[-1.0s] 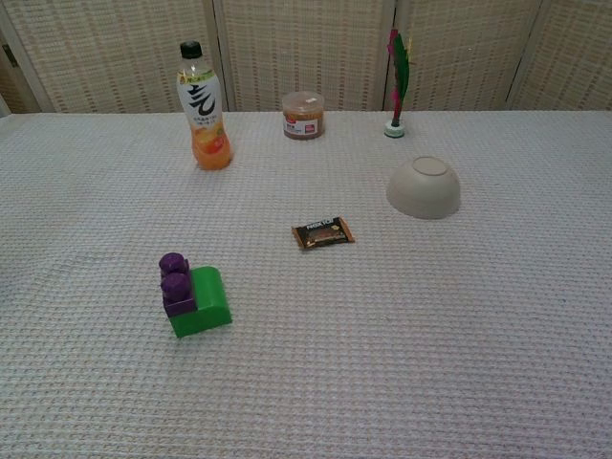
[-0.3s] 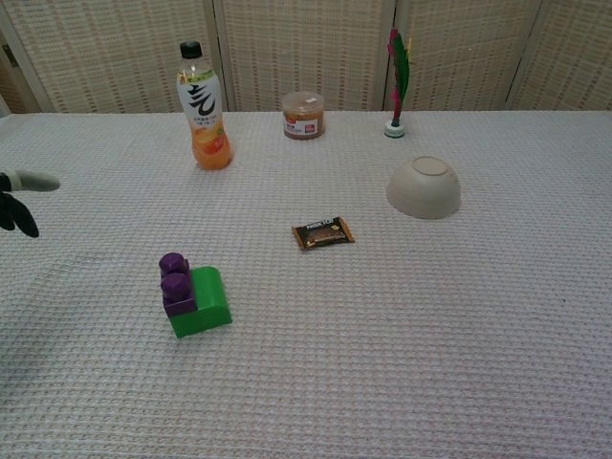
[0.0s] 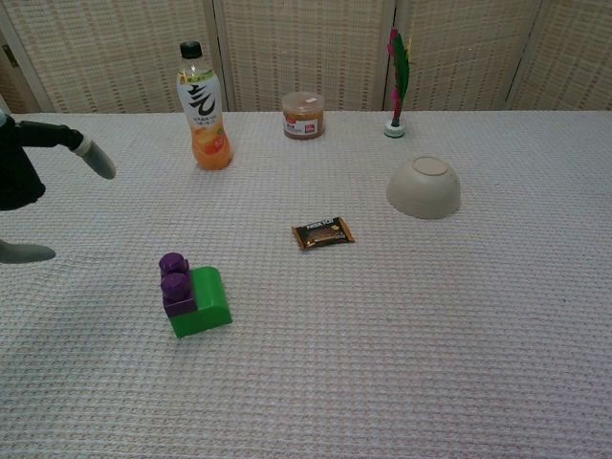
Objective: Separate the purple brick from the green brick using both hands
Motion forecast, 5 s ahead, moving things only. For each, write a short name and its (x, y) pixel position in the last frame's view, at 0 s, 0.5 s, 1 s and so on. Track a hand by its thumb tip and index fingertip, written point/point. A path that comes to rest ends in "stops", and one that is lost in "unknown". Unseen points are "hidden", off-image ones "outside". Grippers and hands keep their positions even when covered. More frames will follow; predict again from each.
purple brick: (177, 285) (177, 285) (177, 285) (177, 285) (177, 285) (170, 287) (160, 283) (158, 265) (162, 233) (175, 178) (178, 154)
green brick: (198, 301) (198, 301) (198, 301) (198, 301) (198, 301) (192, 303) (182, 300) (184, 283) (193, 253) (211, 200) (213, 177)
left robot hand: (55, 253)/(112, 177) (132, 283)/(175, 229) (152, 301)/(213, 229) (156, 315)/(208, 260) (157, 320)/(204, 275) (152, 320)/(193, 282) (148, 311)/(183, 280) (147, 288)/(180, 261) (154, 260)/(187, 230) (171, 208)/(202, 175) (175, 184)/(203, 151)
right robot hand: outside outside outside outside outside outside outside outside outside (468, 214)/(416, 153) (352, 203)/(306, 152)

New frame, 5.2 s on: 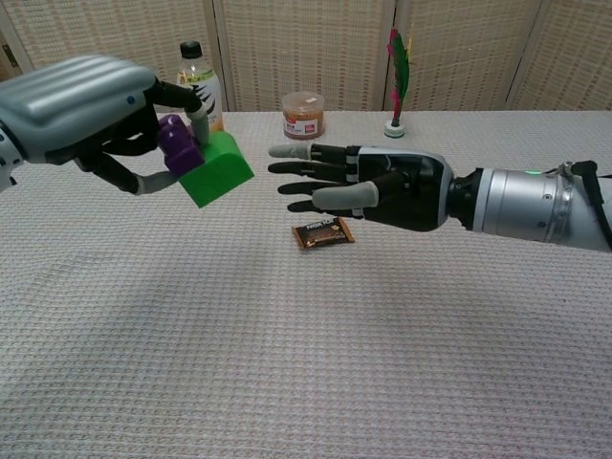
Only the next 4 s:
purple brick: (179, 146) (205, 153) (237, 156) (241, 153) (238, 143) (209, 151) (175, 178) (170, 217) (181, 257)
green brick: (214, 169) (240, 177) (269, 180) (269, 184) (270, 187) (301, 207) (365, 237) (439, 247) (450, 264)
left robot hand: (177, 176)/(204, 143) (202, 184)/(229, 151) (233, 186)/(258, 155) (236, 183)/(261, 151) (234, 171)/(258, 141) (206, 178)/(229, 149) (174, 203)/(194, 176) (169, 240)/(187, 215) (170, 267)/(200, 210)
right robot hand: (314, 199)/(269, 151) (300, 180)/(265, 138) (279, 172)/(258, 137) (275, 181)/(262, 149) (278, 190)/(264, 155) (312, 214)/(288, 177) (378, 250)/(344, 211) (452, 264)/(411, 225) (481, 262)/(429, 206)

